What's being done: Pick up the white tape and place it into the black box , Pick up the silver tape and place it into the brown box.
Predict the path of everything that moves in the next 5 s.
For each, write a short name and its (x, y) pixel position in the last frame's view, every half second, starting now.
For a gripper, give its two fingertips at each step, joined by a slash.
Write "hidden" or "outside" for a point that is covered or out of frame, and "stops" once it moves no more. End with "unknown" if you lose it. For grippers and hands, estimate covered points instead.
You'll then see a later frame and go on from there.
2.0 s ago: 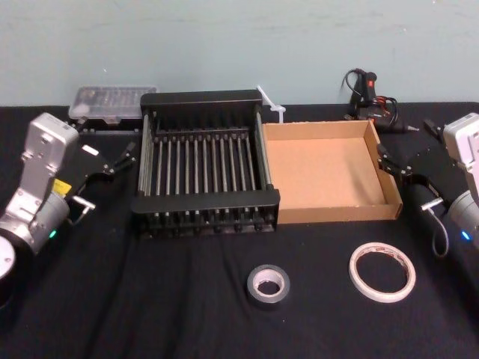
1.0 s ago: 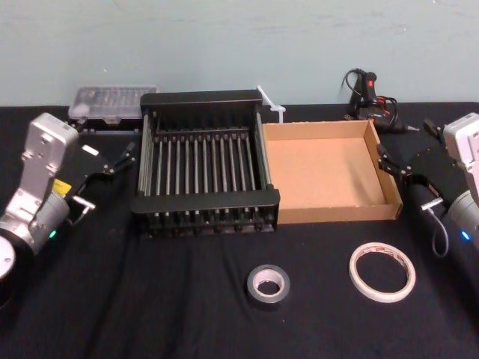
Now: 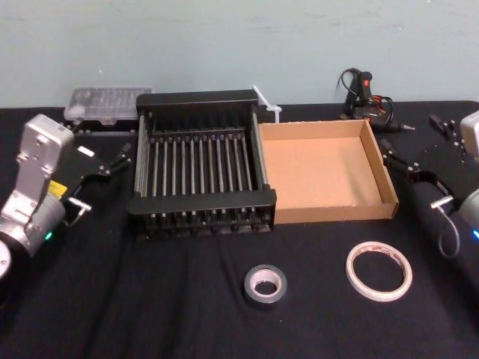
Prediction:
robot's right gripper: (389, 141)/(434, 120) (399, 177)/(444, 154) (393, 219)/(434, 196) (384, 243)/(423, 220) (379, 257)/(415, 234) (375, 260)/(411, 237) (374, 261)/(410, 238) (375, 261)/(410, 239) (378, 258)/(406, 240) (387, 253)/(398, 246) (392, 251)/(396, 249)

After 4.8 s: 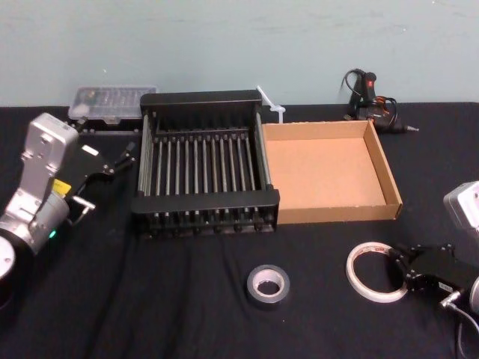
white tape roll: (379, 272) (377, 260) (373, 244) (364, 214) (329, 192) (295, 171) (267, 159) (246, 153) (235, 150) (233, 155) (227, 177)
robot's right gripper: (392, 251)/(396, 249) (392, 250)/(396, 248) (388, 220)/(392, 217) (378, 191)/(382, 188) (354, 171)/(358, 168) (313, 148)/(317, 145) (285, 136)/(289, 133) (261, 130)/(265, 126) (248, 126)/(252, 123) (248, 125)/(251, 122) (242, 129)/(254, 117)

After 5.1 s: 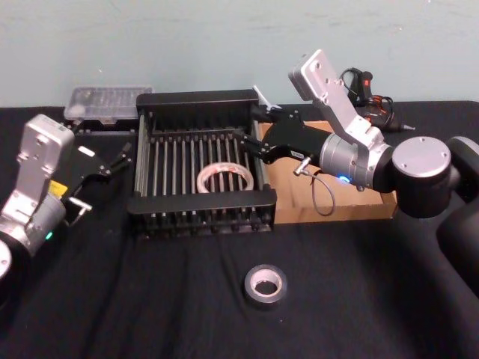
robot's right gripper: (240, 131)/(255, 115) (234, 138)/(262, 109) (241, 132)/(272, 102) (274, 149)/(306, 117) (281, 209)/(308, 173) (266, 252)/(289, 213) (262, 268)/(284, 229) (262, 279)/(283, 240) (261, 282)/(281, 244) stops

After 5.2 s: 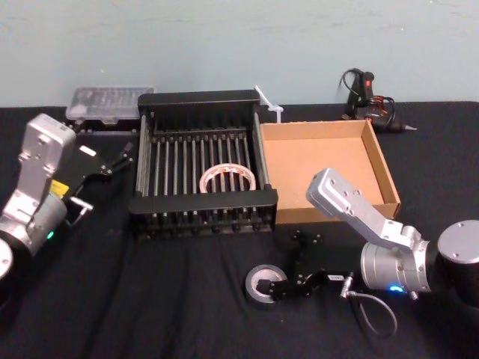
silver tape roll: (267, 286) (268, 285) (269, 283) (269, 282) (272, 277) (285, 254) (309, 220) (327, 195) (335, 181) (341, 172) (339, 178)
robot's right gripper: (261, 282)/(281, 244) (264, 275)/(277, 250) (271, 266)/(274, 259) (271, 265)/(274, 259) (271, 263)/(275, 257) (286, 238)/(289, 232) (316, 203)/(320, 198) (336, 174)/(341, 170) (345, 160)/(350, 156) stops

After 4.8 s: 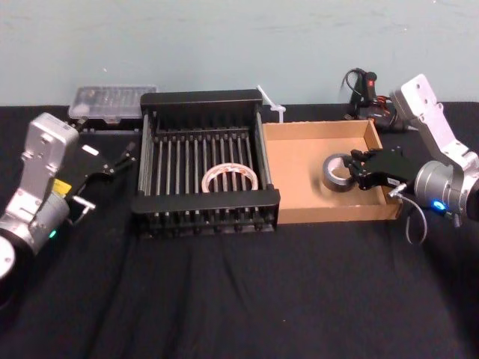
silver tape roll: (341, 173) (337, 185) stops
robot's right gripper: (346, 159)/(351, 155) (338, 162)/(355, 151) (331, 167)/(363, 147) (335, 161)/(369, 139) (353, 135)/(395, 111) (358, 138)/(401, 113) stops

